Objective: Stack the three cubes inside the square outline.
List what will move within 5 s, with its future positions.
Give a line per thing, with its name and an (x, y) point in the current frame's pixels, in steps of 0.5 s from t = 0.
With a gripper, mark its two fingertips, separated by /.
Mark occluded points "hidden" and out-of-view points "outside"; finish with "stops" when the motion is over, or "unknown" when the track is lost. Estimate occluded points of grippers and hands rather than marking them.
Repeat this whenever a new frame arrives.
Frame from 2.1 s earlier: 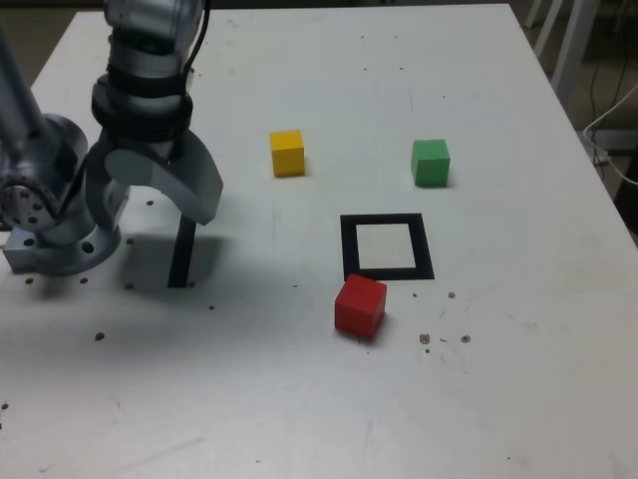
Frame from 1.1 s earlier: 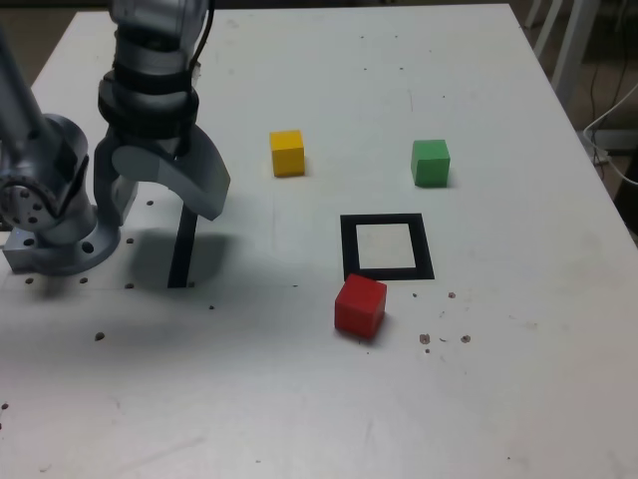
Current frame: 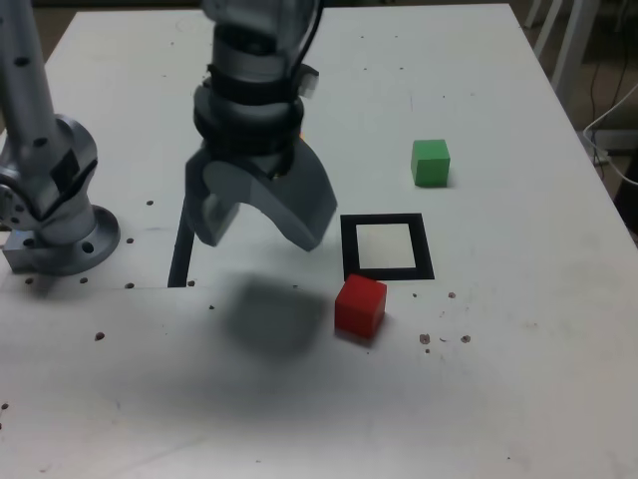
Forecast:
red cube: (360, 305) (360, 305) (360, 305) (360, 305) (355, 305) (347, 304) (336, 298) (347, 270) (365, 237) (377, 222) (381, 230)
gripper: (317, 266)/(227, 232) (349, 301)/(257, 260) (382, 327)/(291, 285) (393, 344)/(309, 305) (357, 331)/(319, 313) (348, 322)/(321, 310) (343, 319)/(316, 306) (359, 272)/(331, 264) (387, 235)/(360, 230) (390, 240)/(363, 235) (393, 248)/(367, 243)

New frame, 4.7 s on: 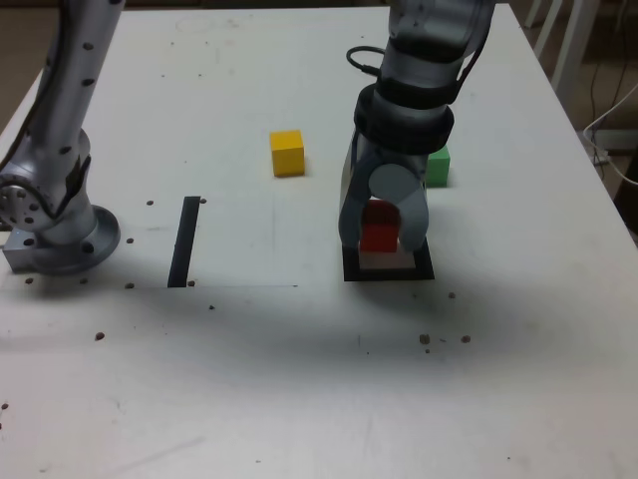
red cube: (379, 226) (383, 234) (390, 237) (386, 235) stops
yellow cube: (287, 153) (287, 153) (287, 153) (287, 153) (287, 153) (287, 153) (287, 153) (285, 153) (290, 153) (310, 153) (328, 153)
gripper: (391, 244)/(364, 238) (396, 252)/(368, 246) (446, 263)/(363, 245) (418, 199)/(333, 191) (352, 149)/(270, 141) (318, 151)/(244, 138) (311, 172)/(257, 160) (285, 171)/(264, 167) (284, 173)/(263, 168) (309, 171)/(286, 165) (339, 177)/(313, 171)

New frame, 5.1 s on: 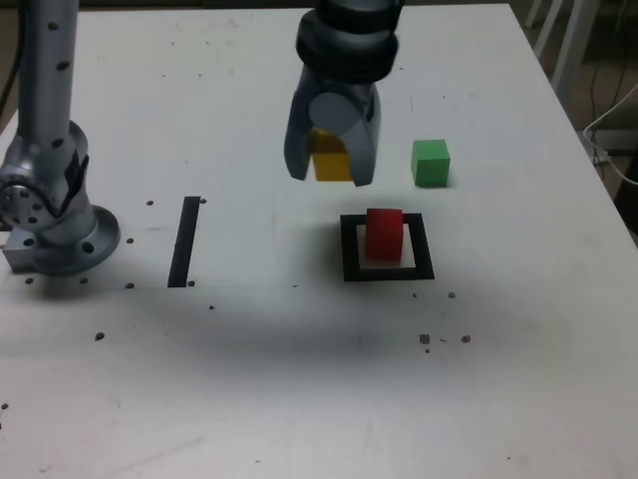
yellow cube: (331, 154) (357, 184) (375, 198) (379, 200) (383, 203) (388, 204) (393, 206) stops
gripper: (341, 179)/(315, 173) (372, 214)/(345, 206) (384, 223)/(358, 215) (388, 224)/(362, 216) (413, 234)/(364, 220) (442, 240)/(360, 215) (434, 232)/(352, 206) (449, 171)/(362, 154) (494, 139)/(412, 130) (487, 156)/(410, 146) (477, 178)/(405, 165)

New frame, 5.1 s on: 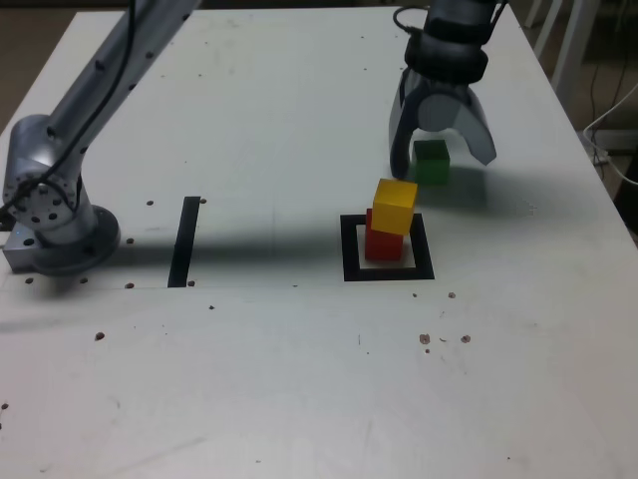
green cube: (431, 163) (429, 163) (411, 161) (404, 132) (402, 114) (393, 134) (384, 152) (386, 163) (388, 171) (392, 174) (394, 176)
gripper: (474, 185)/(407, 172) (418, 178)/(396, 172) (413, 177)/(392, 171) (413, 146)/(389, 140) (417, 128)/(390, 122) (405, 155)/(378, 147) (393, 175)/(365, 166) (393, 188)/(365, 178) (401, 194)/(372, 183) (438, 203)/(365, 178) (435, 178)/(352, 152)

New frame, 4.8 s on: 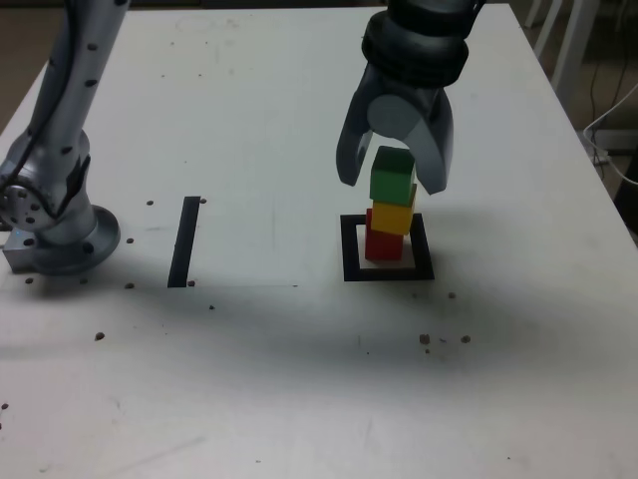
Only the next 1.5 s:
gripper: (437, 202)/(362, 175) (406, 161)/(316, 134) (284, 164)/(194, 135) (219, 209)/(131, 183)

